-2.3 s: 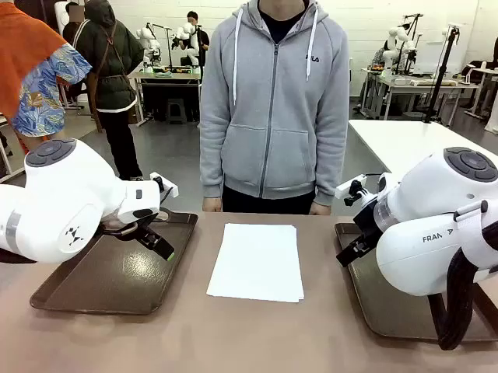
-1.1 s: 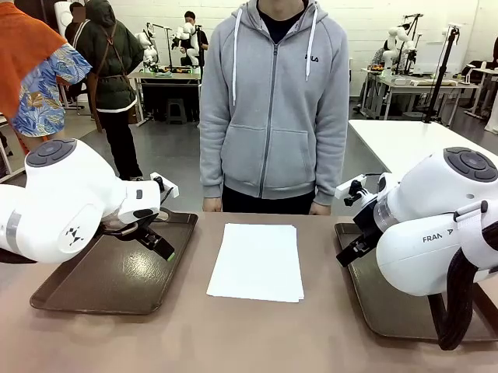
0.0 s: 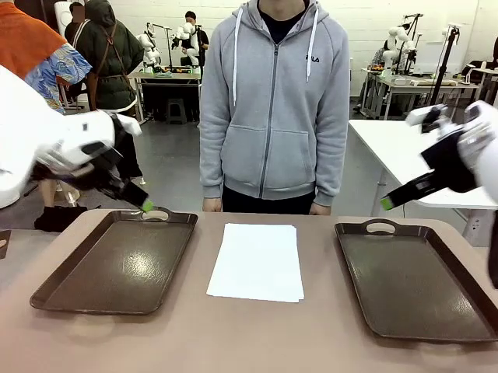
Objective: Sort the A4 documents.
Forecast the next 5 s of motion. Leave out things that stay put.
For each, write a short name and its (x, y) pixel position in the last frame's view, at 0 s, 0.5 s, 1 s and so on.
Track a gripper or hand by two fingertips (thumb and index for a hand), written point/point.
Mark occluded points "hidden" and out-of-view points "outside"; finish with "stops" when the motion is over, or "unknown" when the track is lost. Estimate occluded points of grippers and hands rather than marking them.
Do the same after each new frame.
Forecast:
white A4 sheet: (258, 260) (258, 260) (258, 260) (258, 260) (258, 260) (258, 260) (258, 260) (257, 260) (256, 259) (256, 258) (271, 211)
hand on the left: (218, 215)/(213, 220) (218, 215)/(213, 220) (218, 215)/(213, 220) (217, 215)/(213, 220) (217, 215)/(212, 220) (217, 215)/(212, 220) (218, 210)/(214, 214) (224, 190)/(220, 195) (222, 206)/(217, 209) (221, 221)/(214, 223) (231, 195)/(233, 201)
hand on the right: (312, 218)/(317, 223) (312, 218)/(317, 223) (312, 218)/(317, 223) (312, 218)/(317, 223) (312, 218)/(317, 223) (312, 218)/(317, 223) (310, 213)/(315, 218) (301, 194)/(306, 199) (299, 204)/(303, 214) (296, 214)/(301, 229) (304, 191)/(308, 208)
robot's left gripper: (149, 209)/(121, 197) (111, 184)/(84, 179) (111, 193)/(87, 191) (115, 198)/(91, 196) (112, 198)/(88, 196) (109, 199)/(84, 197) stops
robot's right gripper: (413, 193)/(383, 205) (454, 184)/(427, 195) (452, 192)/(431, 202) (450, 197)/(430, 206) (456, 199)/(435, 207) (466, 199)/(444, 207) stops

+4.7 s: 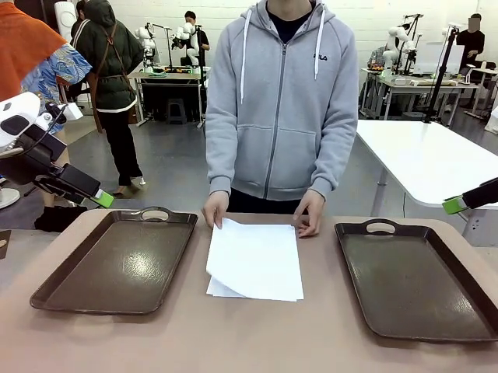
white A4 sheet: (255, 258) (282, 180) (276, 162) (282, 161) (276, 156) (269, 155) (273, 151) (282, 148) (284, 149) (278, 147) (269, 145)
hand on the left: (220, 227)/(213, 228) (238, 174)/(246, 183) (237, 159)/(246, 169) (239, 153)/(248, 164) (236, 147)/(243, 162) (231, 149)/(230, 157) (191, 172)/(180, 180) (141, 198)/(124, 213) (145, 198)/(128, 212) (141, 199)/(124, 214) (136, 199)/(119, 215)
hand on the right: (295, 218)/(300, 235) (310, 173)/(314, 190) (305, 164)/(309, 173) (301, 161)/(304, 170) (298, 159)/(293, 165) (298, 154)/(290, 162) (304, 147)/(292, 157) (311, 144)/(298, 155) (315, 145)/(302, 157) (307, 146)/(295, 155) (298, 148)/(289, 154)

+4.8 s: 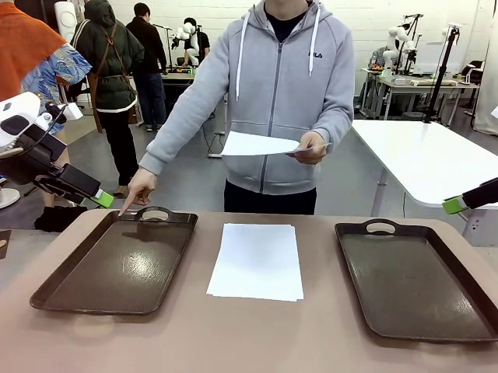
hand on the right: (300, 148)/(289, 155) (295, 148)/(287, 154) (289, 148)/(285, 153) (290, 148)/(285, 154) (291, 147)/(286, 153) (293, 146)/(287, 152) (293, 145)/(287, 151) (293, 145)/(287, 150) (293, 145)/(287, 150) (293, 146)/(293, 153) (296, 152)/(297, 159)
robot's left gripper: (109, 202)/(84, 199) (116, 203)/(91, 203) (150, 171)/(126, 185) (188, 134)/(173, 162) (214, 124)/(203, 154) (230, 129)/(222, 161) (236, 124)/(230, 157) (245, 128)/(239, 157) (246, 136)/(243, 149) (244, 142)/(243, 143) (243, 142)/(243, 142)

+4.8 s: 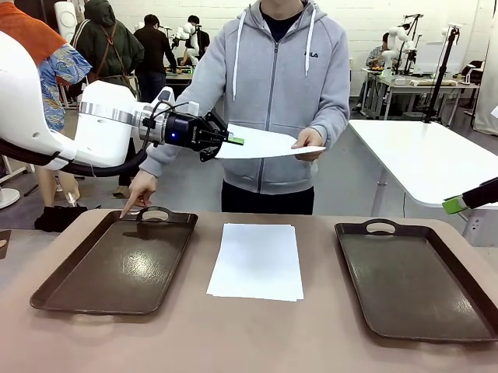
white A4 sheet: (265, 145) (263, 160) (250, 168) (249, 169) (245, 172) (210, 180) (170, 190) (156, 206) (156, 217) (151, 233) (147, 240)
hand on the right: (293, 147)/(296, 155) (300, 159)/(300, 163) (296, 186)/(302, 191) (311, 208)/(316, 213) (313, 213)/(319, 218) stops
robot's left gripper: (243, 142)/(243, 142) (243, 142)/(243, 142) (243, 142)/(243, 142) (243, 142)/(243, 142) (242, 144)/(242, 144) (210, 141)/(210, 141) (164, 159)/(164, 160) (160, 178)/(160, 178) (152, 188)/(152, 188) (147, 206)/(147, 206) (132, 217)/(131, 217)

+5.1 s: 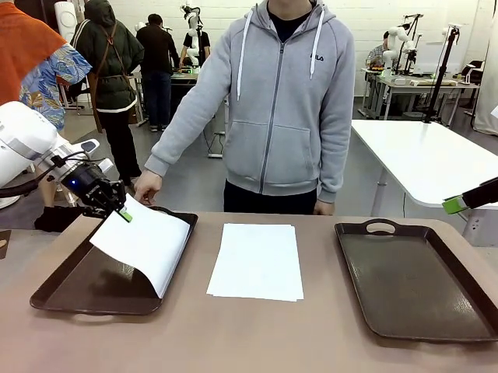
white A4 sheet: (146, 242) (135, 252) (135, 254) (134, 255) stops
hand on the left: (144, 197)/(128, 211) (143, 197)/(128, 211) (143, 197)/(128, 211) (143, 197)/(128, 210) (143, 197)/(128, 209) (142, 197)/(128, 209) (169, 194)/(158, 202) (199, 194)/(192, 198) (215, 206)/(210, 209) (220, 209)/(215, 213) (221, 210)/(215, 214)
robot's left gripper: (130, 220)/(129, 220) (124, 225)/(124, 225) (127, 228)/(127, 228) (121, 234)/(120, 234) (125, 233)/(118, 235) (129, 229)/(108, 234) (127, 221)/(99, 228) (131, 218)/(102, 228) (130, 219)/(101, 228) (130, 219)/(101, 228) (123, 196)/(94, 202)

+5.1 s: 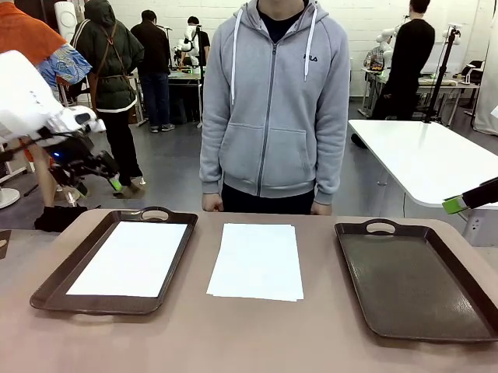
white A4 sheet: (257, 261) (257, 261) (257, 261) (257, 261) (257, 261) (257, 261) (257, 261) (258, 259) (259, 253) (267, 223) (282, 187)
hand on the left: (221, 211)/(216, 214) (220, 211)/(215, 216) (220, 212)/(214, 217) (219, 212)/(214, 217) (219, 212)/(214, 217) (221, 211)/(216, 215) (233, 211)/(223, 215) (238, 233)/(217, 235) (230, 223)/(218, 226) (231, 201)/(224, 204) (244, 175)/(236, 180)
hand on the right: (313, 217)/(317, 221) (313, 217)/(317, 221) (313, 217)/(317, 221) (313, 217)/(317, 221) (313, 217)/(317, 221) (310, 215)/(314, 220) (295, 211)/(301, 218) (290, 223)/(298, 239) (290, 218)/(297, 236) (296, 199)/(301, 216) (305, 175)/(316, 180)
robot's left gripper: (117, 188)/(87, 194) (93, 161)/(68, 156) (94, 158)/(86, 145) (86, 171)/(84, 159) stops

